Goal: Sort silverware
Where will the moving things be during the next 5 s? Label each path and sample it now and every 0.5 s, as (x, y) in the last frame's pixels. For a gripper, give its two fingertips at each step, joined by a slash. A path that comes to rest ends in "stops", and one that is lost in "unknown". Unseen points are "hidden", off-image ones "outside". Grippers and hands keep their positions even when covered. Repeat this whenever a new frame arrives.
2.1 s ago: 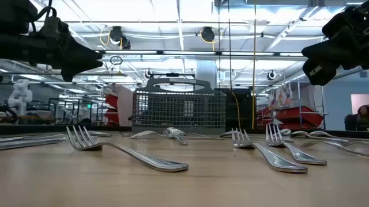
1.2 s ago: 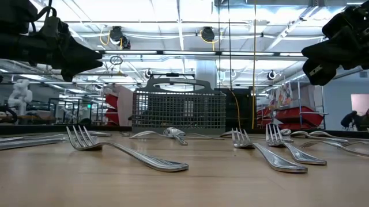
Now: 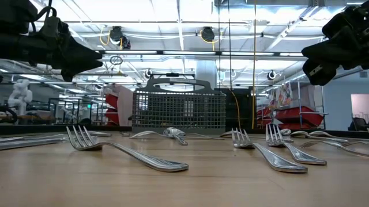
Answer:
robot's left gripper: (103, 64)/(102, 56) (103, 64)/(102, 57) (103, 58)/(103, 51) (103, 48)/(102, 41) (103, 54)/(103, 47) (103, 54)/(103, 47) (103, 54)/(103, 48) (103, 61)/(102, 54) (103, 61)/(102, 54) (103, 61)/(102, 55) (103, 64)/(102, 58)
robot's right gripper: (303, 52)/(303, 52) (303, 52)/(303, 52) (297, 38)/(297, 38) (299, 7)/(299, 7) (282, 4)/(279, 10) (267, 51)/(267, 55) (250, 91)/(253, 93) (247, 121)/(249, 121) (243, 138)/(247, 138) (243, 140)/(244, 139) (234, 133)/(234, 133)

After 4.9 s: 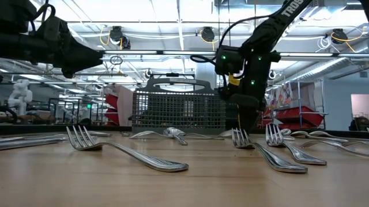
silver spoon: (243, 135) (220, 103) (204, 68) (205, 61) (202, 66) (202, 72) (200, 84) (199, 92) (198, 108) stops
robot's right gripper: (241, 138)/(241, 138) (206, 94)/(206, 94) (199, 54)/(199, 54) (206, 48)/(206, 48) (200, 62)/(200, 62) (202, 62)/(202, 62) (199, 79)/(199, 79) (199, 84)/(199, 84) (198, 86)/(201, 87) (204, 67)/(208, 67) (252, 77)/(257, 77)

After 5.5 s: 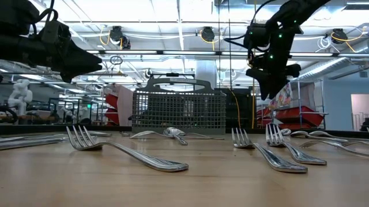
silver spoon: (285, 135) (285, 135) (284, 135) (282, 135) (280, 135) (274, 131) (258, 112) (230, 99) (202, 85) (186, 82) (188, 95)
robot's right gripper: (263, 100)/(270, 99) (265, 102)/(275, 103) (271, 122)/(281, 123) (269, 137)/(280, 138) (278, 139)/(278, 139) (273, 133)/(273, 133) (251, 103)/(251, 103) (225, 66)/(225, 66) (192, 63)/(192, 63) (185, 81)/(185, 81) (187, 88)/(188, 89)

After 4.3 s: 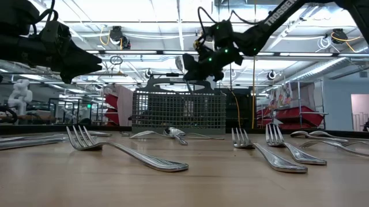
silver spoon: (185, 77) (188, 89) (188, 105) stops
silver spoon: (317, 137) (317, 137) (317, 137) (317, 137) (317, 137) (317, 137) (317, 137) (317, 137) (317, 137) (317, 137) (307, 131)
robot's right gripper: (185, 78)/(185, 78) (187, 87)/(187, 87) (187, 90)/(190, 91) (201, 63)/(203, 64) (289, 65)/(292, 65) (307, 103)/(310, 102) (303, 116)/(313, 115) (293, 122)/(304, 119) (299, 131)/(311, 129) (298, 131)/(308, 129) (303, 138)/(312, 137)

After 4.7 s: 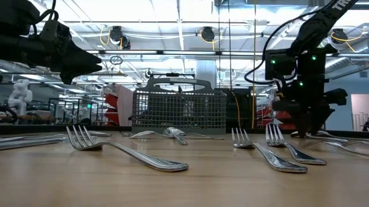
silver spoon: (317, 137) (300, 127) (283, 117) (260, 103) (226, 82) (198, 68) (195, 79) (193, 90) (192, 95) (192, 101) (193, 105)
robot's right gripper: (303, 137)/(314, 136) (307, 138)/(309, 137) (293, 132)/(293, 132) (241, 80)/(241, 80) (215, 57)/(215, 57) (192, 62)/(192, 62) (188, 81)/(188, 81) (189, 87)/(191, 87) (190, 90)/(191, 91) (187, 91)/(192, 92) (197, 71)/(201, 72)

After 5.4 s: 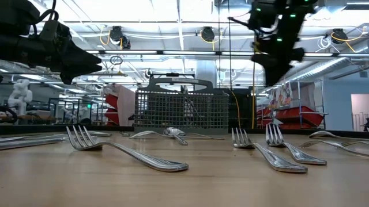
silver spoon: (339, 137) (339, 137) (339, 137) (339, 137) (339, 137) (335, 137) (314, 127) (259, 89) (209, 59) (191, 66) (186, 82)
robot's right gripper: (268, 87)/(274, 86) (302, 109)/(310, 109) (317, 121)/(327, 120) (326, 131)/(335, 128) (334, 139)/(344, 134) (340, 140)/(341, 140) (311, 128)/(311, 128) (252, 87)/(252, 87) (203, 46)/(203, 46) (185, 62)/(185, 62) (185, 80)/(185, 80)

